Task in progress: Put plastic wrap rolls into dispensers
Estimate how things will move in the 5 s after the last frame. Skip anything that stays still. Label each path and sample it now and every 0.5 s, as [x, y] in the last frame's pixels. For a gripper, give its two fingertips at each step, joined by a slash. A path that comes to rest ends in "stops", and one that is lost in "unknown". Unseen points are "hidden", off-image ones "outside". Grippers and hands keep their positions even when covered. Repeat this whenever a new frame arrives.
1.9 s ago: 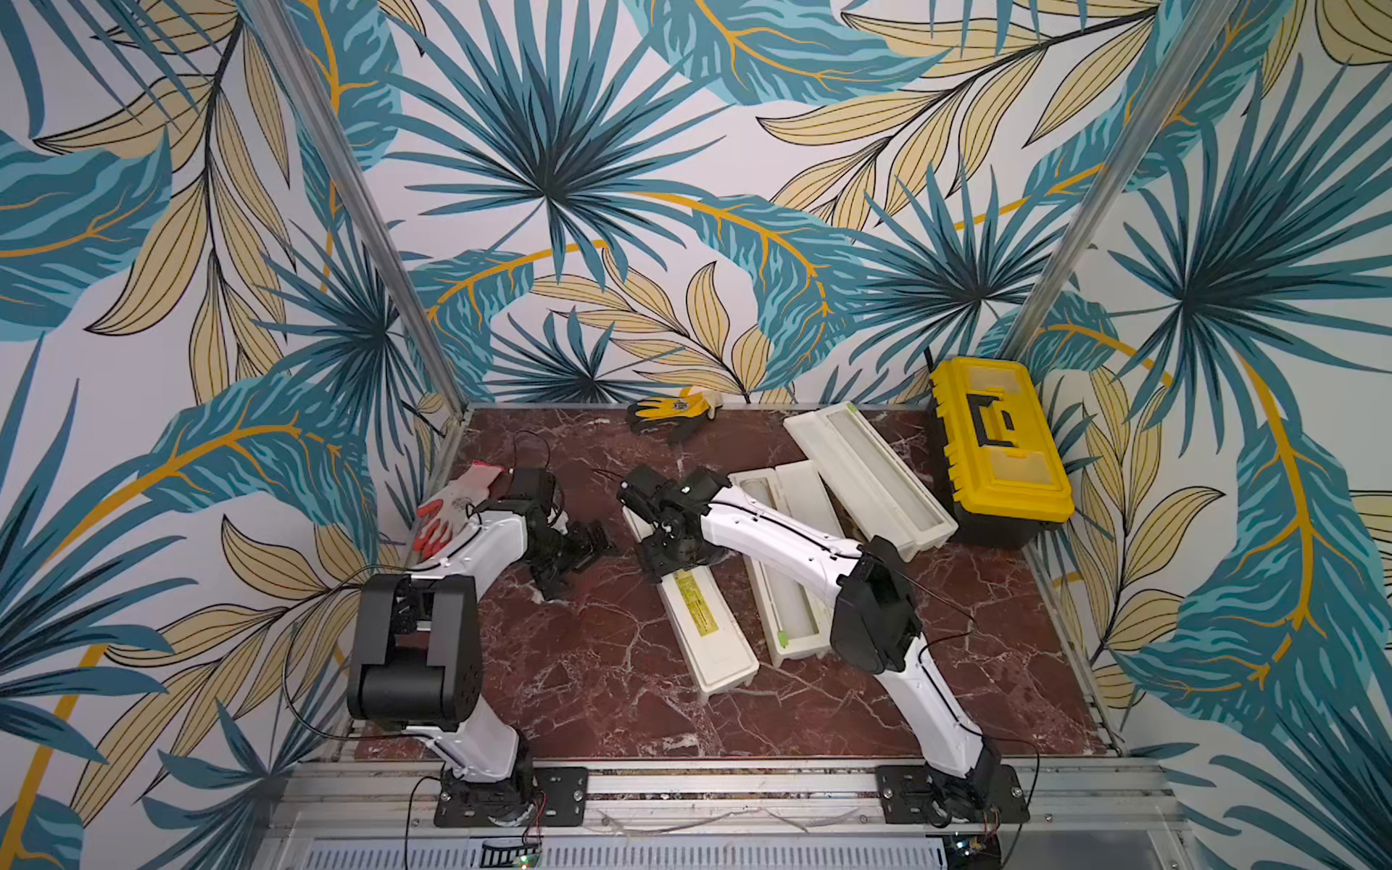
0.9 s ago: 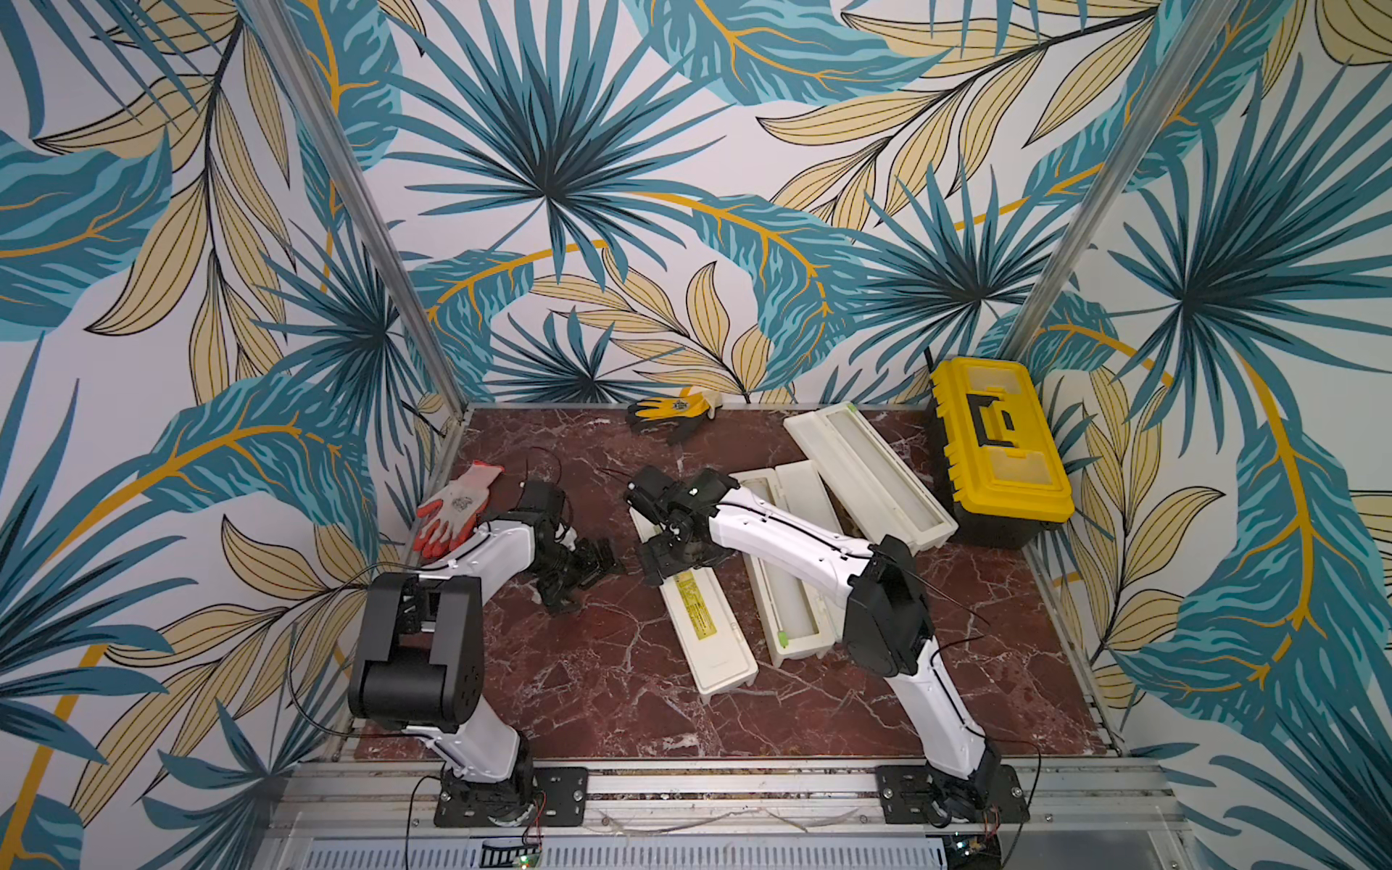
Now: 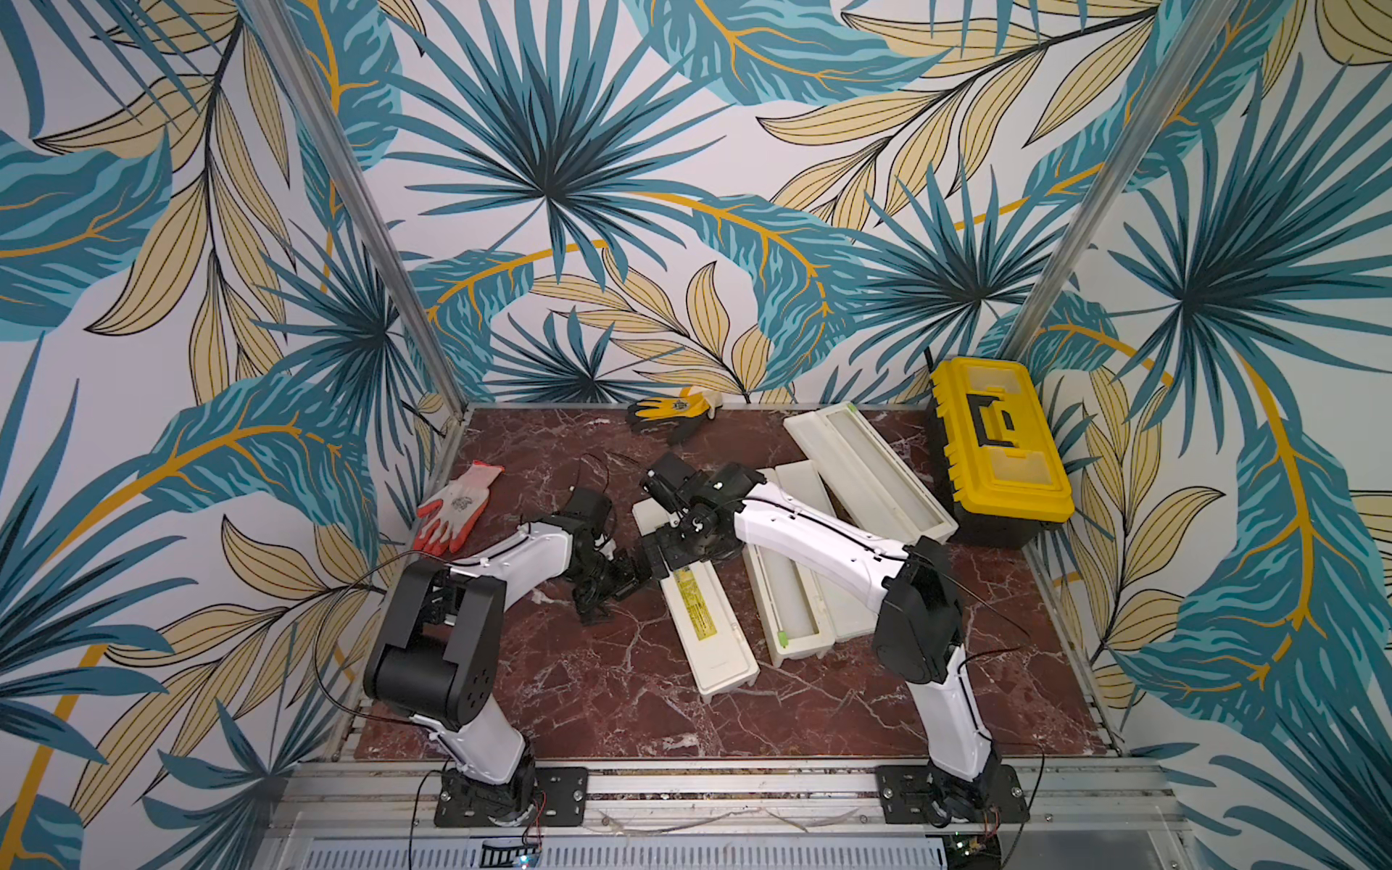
robot's left gripper: [618, 617]/[662, 589] [623, 615]/[667, 587] [625, 613]/[669, 584] [624, 610]/[668, 581] [629, 623]/[672, 595] [629, 624]/[672, 596] [632, 627]/[676, 600] [633, 629]/[677, 601] [627, 630]/[672, 603] [594, 642]/[641, 612] [593, 643]/[641, 613]
robot's right gripper: [656, 566]/[708, 545] [698, 595]/[742, 578] [696, 615]/[726, 611] [684, 613]/[720, 612] [693, 632]/[723, 630] [706, 632]/[727, 634] [711, 628]/[740, 629] [712, 626]/[731, 627] [704, 627]/[725, 630] [673, 624]/[695, 625] [671, 639]/[707, 633]

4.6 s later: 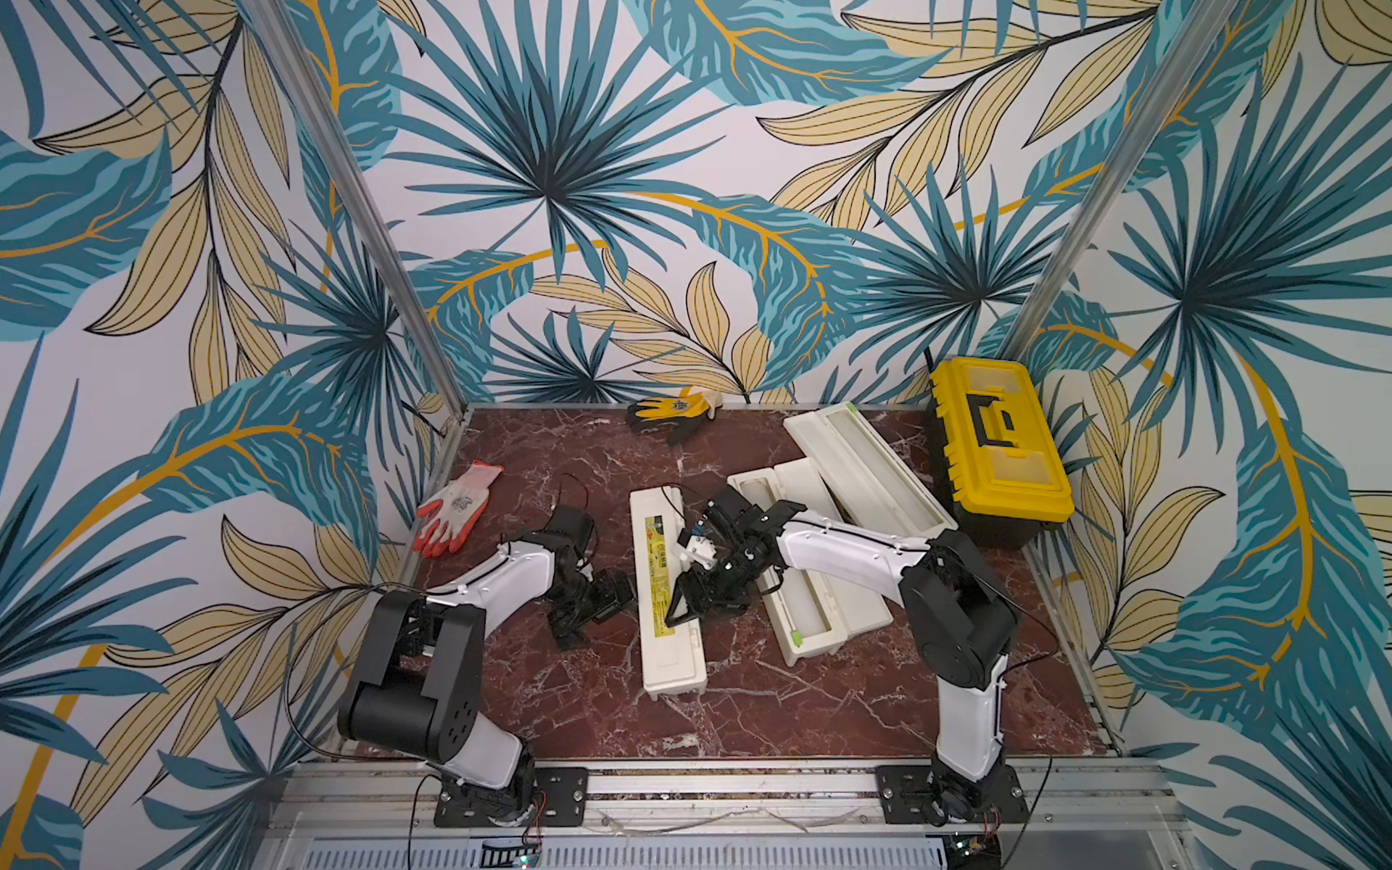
robot's left gripper: [593, 643]/[640, 613] [593, 643]/[641, 613] [593, 643]/[641, 613] [590, 634]/[638, 606] [581, 614]/[629, 588] [605, 541]/[646, 516] [625, 545]/[655, 521] [578, 529]/[620, 502] [556, 554]/[600, 525] [567, 558]/[607, 530] [591, 567]/[630, 543]
robot's right gripper: [669, 625]/[698, 624] [672, 642]/[704, 637] [678, 649]/[706, 647] [676, 562]/[715, 560] [661, 521]/[685, 527] [665, 521]/[682, 527] [668, 527]/[694, 532] [646, 544]/[696, 537] [640, 566]/[691, 555] [640, 564]/[682, 557] [628, 558]/[667, 556]

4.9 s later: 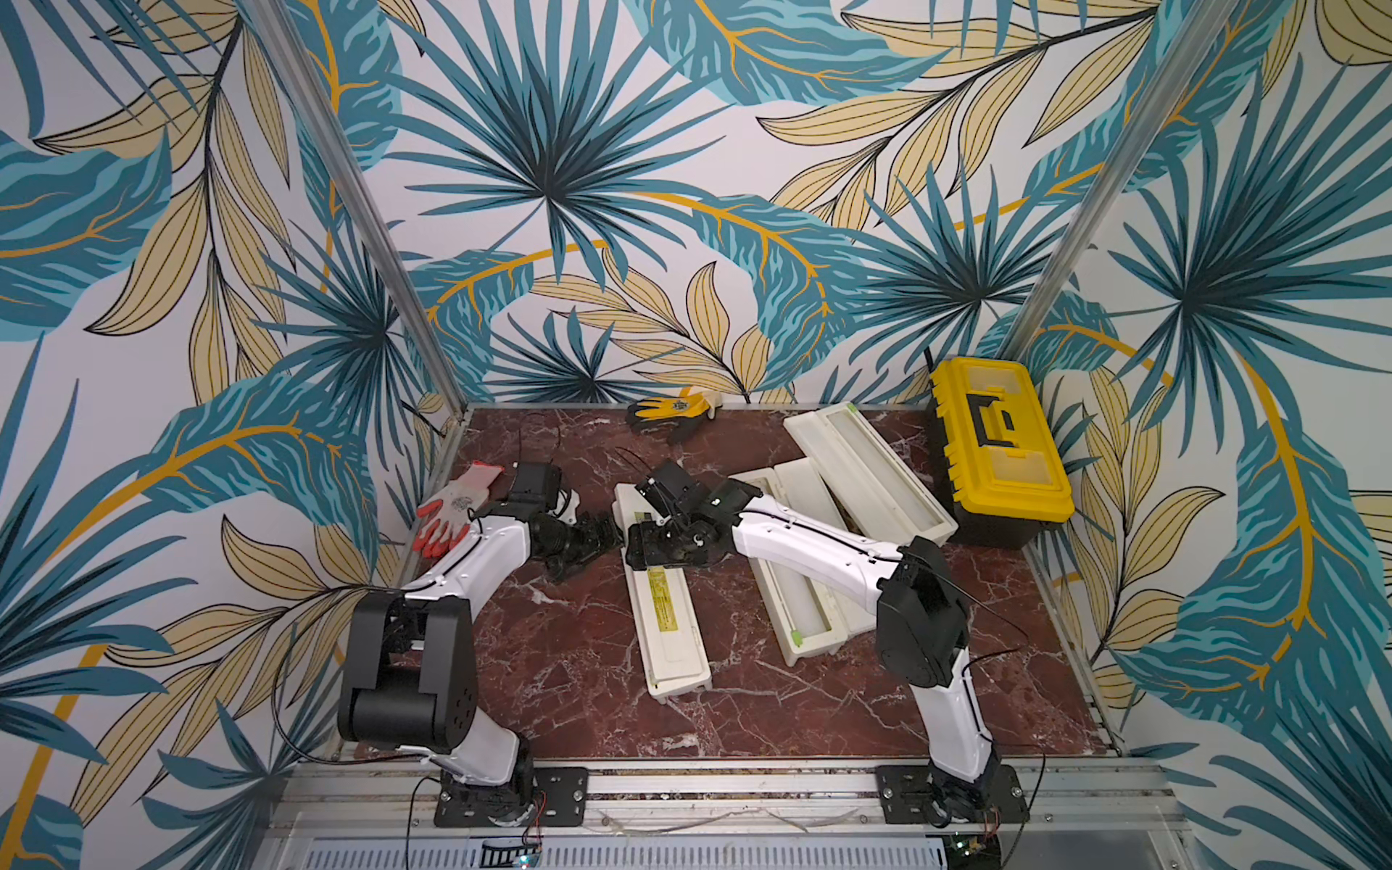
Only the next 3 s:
white dispenser with yellow label: [661, 587] [673, 586] [685, 585] [691, 585] [698, 584] stops
robot's left gripper: [589, 566]/[627, 541] [618, 550]/[657, 527] [608, 536]/[653, 513] [572, 577]/[618, 550] [593, 585]/[635, 556] [569, 530]/[616, 510] [485, 532]/[542, 521]
robot's right gripper: [628, 559]/[668, 556] [640, 545]/[688, 543] [688, 521]/[731, 511] [687, 570]/[731, 558] [674, 567]/[721, 563] [742, 499]/[800, 488] [890, 543]/[949, 549]

